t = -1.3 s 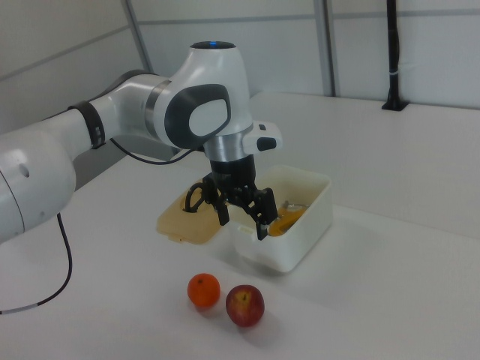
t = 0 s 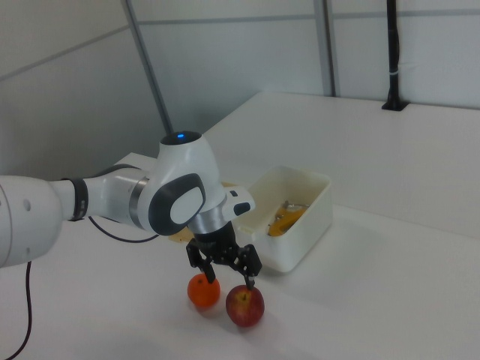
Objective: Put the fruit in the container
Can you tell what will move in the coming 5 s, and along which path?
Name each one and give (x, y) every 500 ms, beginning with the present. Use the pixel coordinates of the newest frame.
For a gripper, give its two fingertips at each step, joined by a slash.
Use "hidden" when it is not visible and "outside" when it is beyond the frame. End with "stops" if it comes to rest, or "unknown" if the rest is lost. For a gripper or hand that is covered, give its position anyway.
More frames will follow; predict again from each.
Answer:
red apple: (245, 305) (247, 301) (248, 297) (246, 243) (252, 209) (273, 234) stops
orange: (204, 290) (204, 290) (204, 290) (204, 290) (204, 290) (204, 290) (204, 290) (205, 287) (207, 279) (209, 270) (235, 224)
gripper: (251, 286)/(215, 281) (261, 306)/(225, 305) (259, 304)/(229, 304) (252, 246)/(223, 242) (266, 201)/(240, 192) (262, 211)/(233, 199) (224, 254)/(188, 245) (214, 283)/(180, 280) (221, 296)/(188, 296) (219, 291)/(193, 292) (232, 221)/(207, 219)

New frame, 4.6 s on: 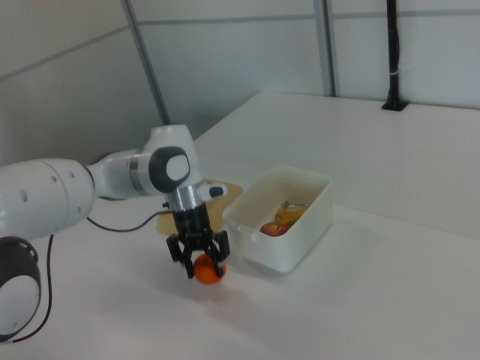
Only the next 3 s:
orange: (209, 268) (242, 212) (255, 198) (253, 217) (251, 229) stops
gripper: (220, 279)/(194, 280) (245, 209)/(220, 204) (263, 207)/(235, 198) (243, 221)/(209, 211) (253, 226)/(218, 215) stops

